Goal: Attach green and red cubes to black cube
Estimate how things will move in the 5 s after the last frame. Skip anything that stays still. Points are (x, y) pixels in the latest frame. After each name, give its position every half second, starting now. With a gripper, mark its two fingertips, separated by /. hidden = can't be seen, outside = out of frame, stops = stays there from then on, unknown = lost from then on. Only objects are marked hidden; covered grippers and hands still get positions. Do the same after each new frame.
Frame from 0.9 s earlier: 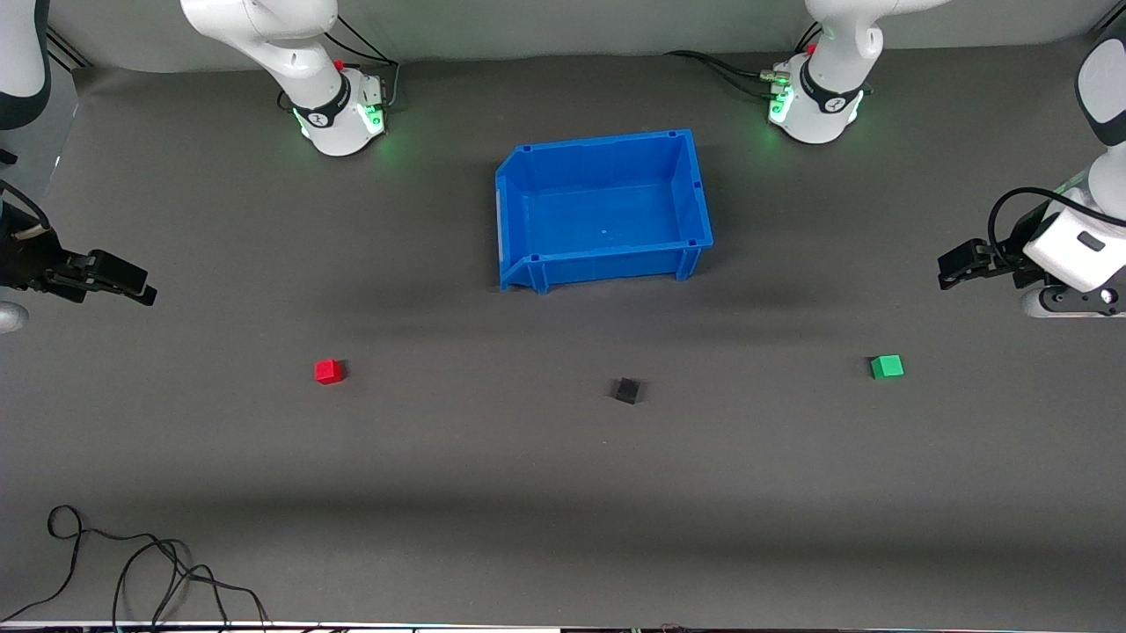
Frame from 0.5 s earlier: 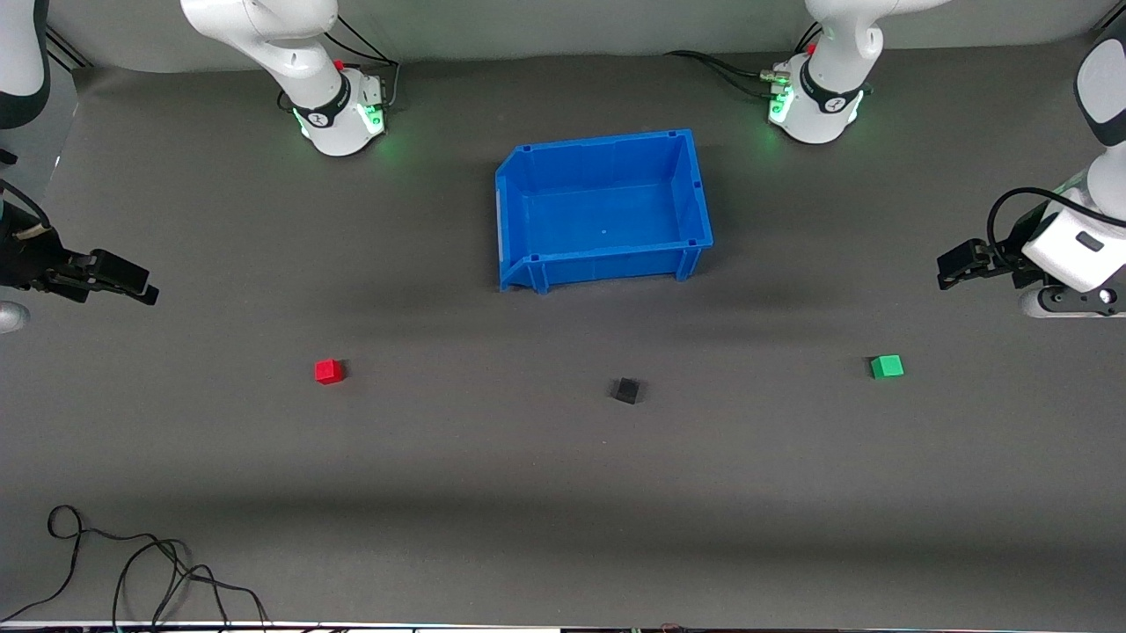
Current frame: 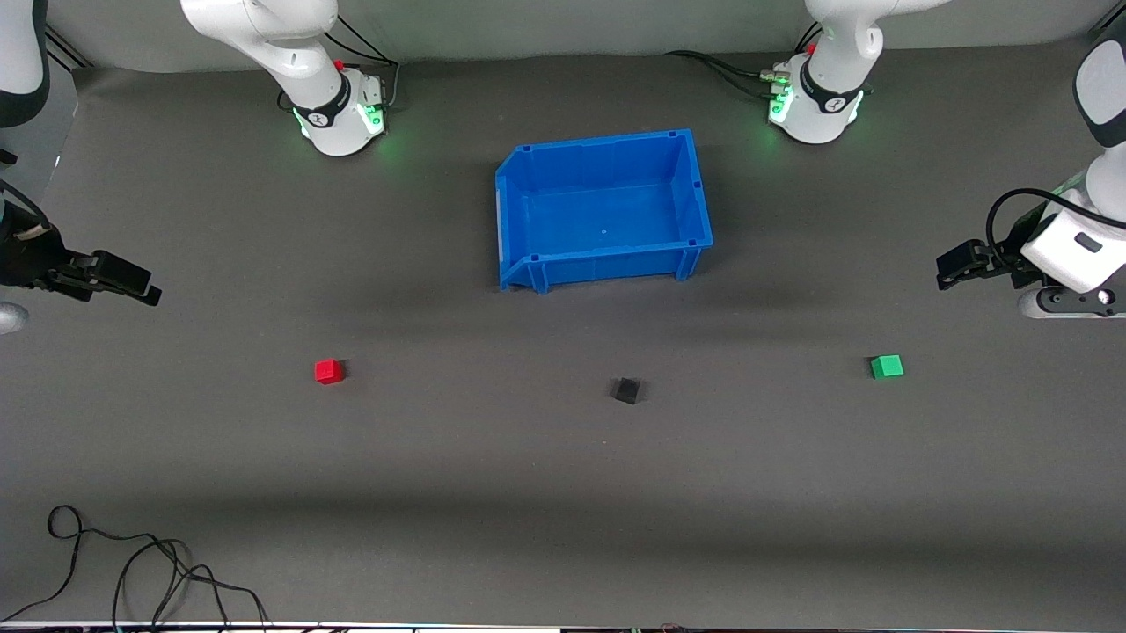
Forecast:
red cube: (327, 371) (327, 371) (327, 371) (327, 371) (327, 371) (327, 371) (327, 373) (331, 386) (389, 397) (492, 411) (560, 390)
green cube: (887, 366) (887, 366) (887, 366) (887, 366) (887, 366) (887, 366) (887, 366) (882, 375) (838, 390) (755, 402) (677, 392)
robot's left gripper: (942, 284)/(1010, 283) (941, 286)/(1009, 284) (918, 328)/(974, 310) (912, 364)/(957, 344) (873, 376)/(916, 365) (870, 381)/(902, 373) (876, 381)/(894, 378) (883, 389)/(900, 381) (834, 407)/(844, 391) (761, 414)/(763, 395) (683, 406)/(684, 387)
robot's right gripper: (94, 295)/(156, 299) (131, 281)/(154, 329) (191, 288)/(188, 350) (261, 326)/(258, 380) (308, 347)/(308, 393) (321, 352)/(321, 396) (327, 358)/(328, 389) (325, 377)/(325, 396) (389, 388)/(389, 409) (493, 403)/(490, 424) (562, 385)/(557, 404)

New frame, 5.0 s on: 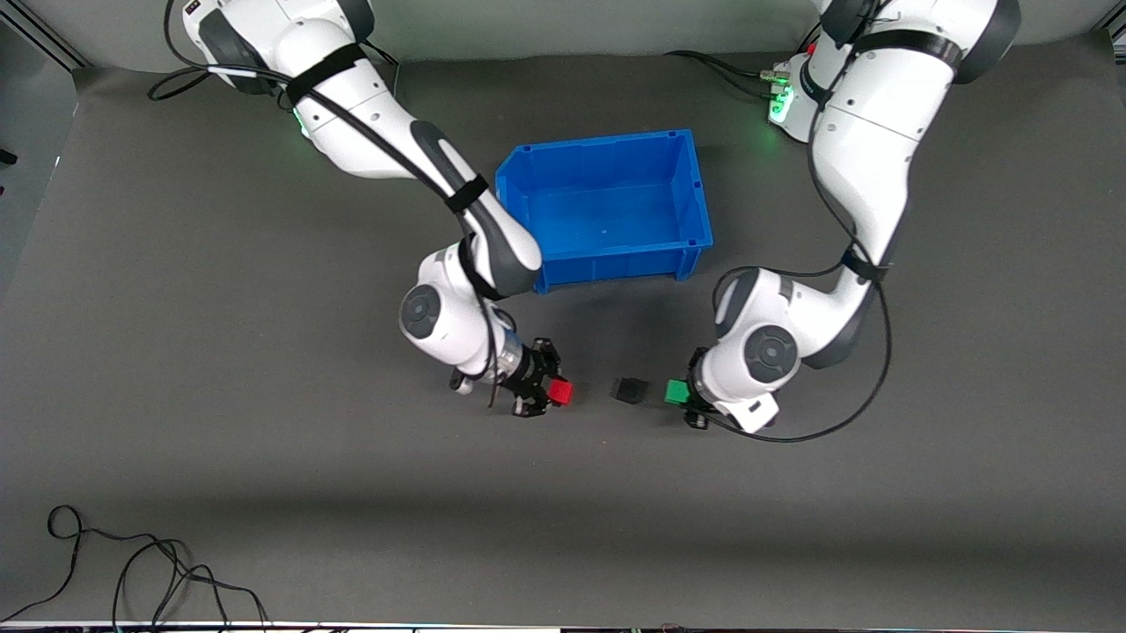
red cube: (560, 390) (585, 382) (603, 377) (610, 379) stops
green cube: (677, 392) (658, 393) (649, 394) stops
robot's left gripper: (683, 406)/(684, 387) (660, 408)/(662, 390) (657, 408)/(658, 391) (654, 408)/(655, 390) (654, 409)/(656, 389) (686, 440)/(689, 392) (766, 426)/(790, 379) (861, 377)/(910, 349) (915, 319)/(977, 307) (973, 293)/(1042, 295) (964, 287)/(1035, 289)
robot's right gripper: (562, 385)/(557, 404) (590, 376)/(583, 394) (607, 369)/(600, 387) (612, 374)/(605, 392) (613, 369)/(601, 402) (581, 369)/(576, 415) (470, 333)/(485, 386) (297, 300)/(335, 344) (142, 276)/(201, 294) (70, 280)/(135, 283) (72, 274)/(139, 276)

